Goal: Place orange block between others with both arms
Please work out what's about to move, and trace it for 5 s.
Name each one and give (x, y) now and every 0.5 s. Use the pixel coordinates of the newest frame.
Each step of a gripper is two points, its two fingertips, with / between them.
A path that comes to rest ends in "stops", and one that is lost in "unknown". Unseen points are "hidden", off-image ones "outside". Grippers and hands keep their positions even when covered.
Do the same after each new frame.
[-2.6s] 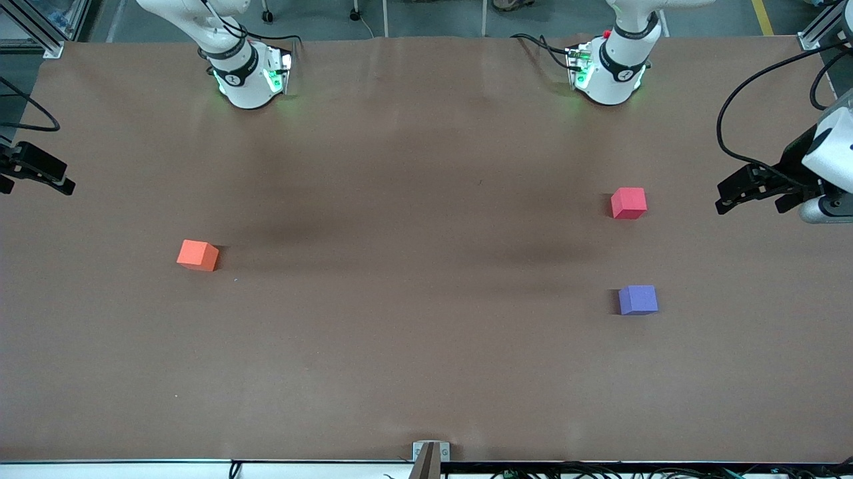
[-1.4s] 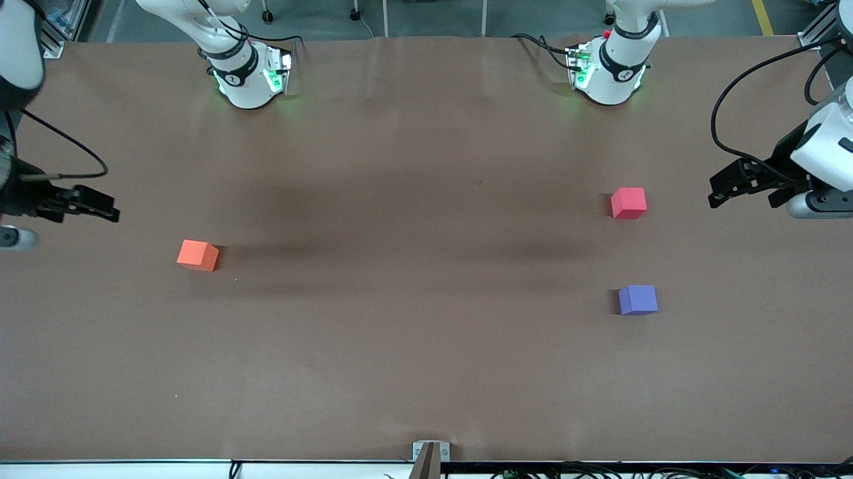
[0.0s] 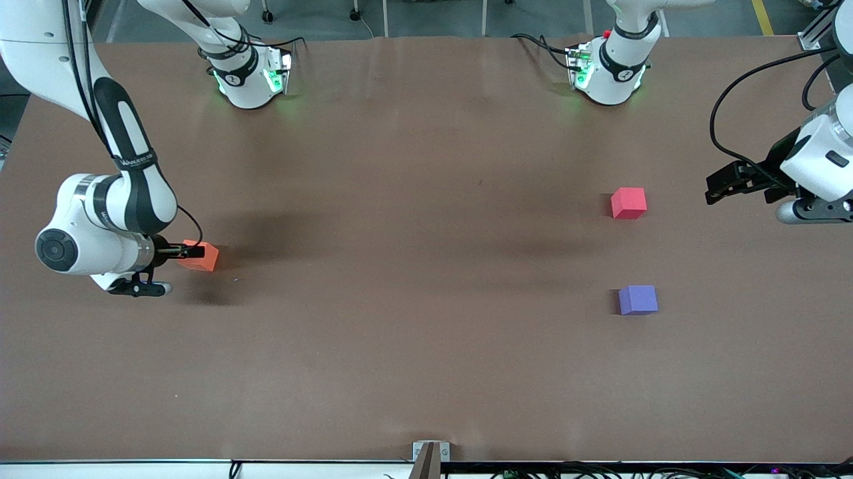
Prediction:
orange block: (197, 255) (197, 255) (197, 253) (208, 268) (274, 270) (371, 264) (411, 256) (427, 248) (443, 241) hidden hidden
robot's left gripper: (710, 200)/(764, 199) (711, 200)/(765, 199) (711, 200)/(765, 199) (711, 200)/(765, 199) (710, 201)/(764, 200) (708, 203)/(761, 201) (707, 203)/(760, 201) (707, 203)/(760, 201) (707, 203)/(760, 201) (689, 205)/(741, 205) (617, 221)/(665, 220)
robot's right gripper: (165, 250)/(200, 251) (176, 255)/(209, 257) (187, 254)/(208, 255) (188, 266)/(210, 260) (259, 279)/(276, 260) (378, 271)/(384, 248) (426, 263)/(427, 242) (438, 254)/(437, 232) (440, 253)/(439, 227) (433, 265)/(440, 232) (379, 257)/(408, 229)

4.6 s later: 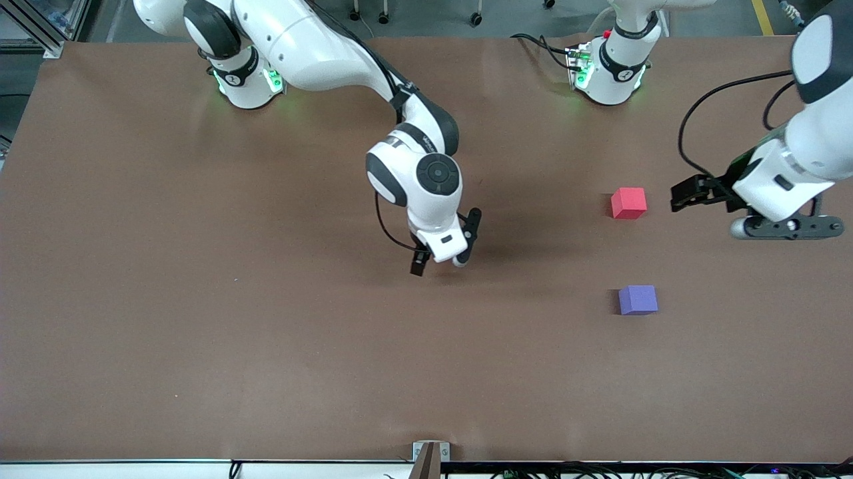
orange block: hidden hidden (443, 241) (443, 241) (443, 241) (443, 241) (443, 241) hidden hidden (597, 254) (615, 254)
robot's left gripper: (674, 208)/(724, 208) (591, 227)/(638, 225) (483, 241)/(524, 235) (429, 240)/(466, 236) (425, 240)/(460, 238) (423, 242)/(458, 241) (428, 243)/(454, 242) (444, 255)/(464, 253) (503, 263)/(525, 257) (562, 258)/(583, 253) (611, 257)/(633, 255)
robot's right gripper: (418, 267)/(429, 234) (343, 263)/(380, 241) (214, 303)/(264, 298) (113, 296)/(172, 300) (27, 266)/(83, 279) outside/(39, 239) (1, 220)/(55, 228) (13, 222)/(69, 225) (22, 215)/(75, 218) stops

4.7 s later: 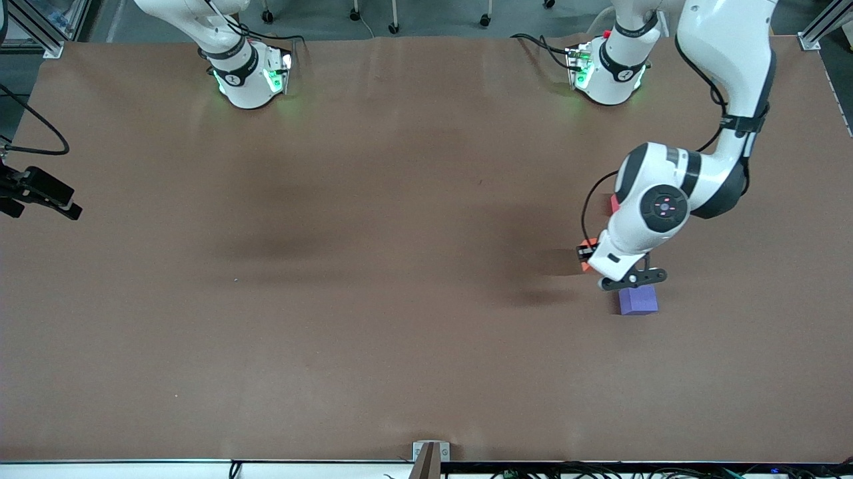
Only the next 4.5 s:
orange block: (597, 254) (628, 254) stops
robot's left gripper: (588, 259)/(609, 255) (620, 257)/(641, 255) (624, 253)/(644, 252) (621, 253)/(641, 252) (620, 253)/(640, 252) (619, 253)/(642, 252) (622, 255)/(657, 253) (655, 249)/(697, 245) (703, 230)/(755, 225) (727, 208)/(784, 206)
robot's right gripper: (23, 213)/(77, 215) (23, 210)/(77, 212) (23, 210)/(78, 210) (26, 205)/(81, 205) (27, 202)/(82, 203) stops

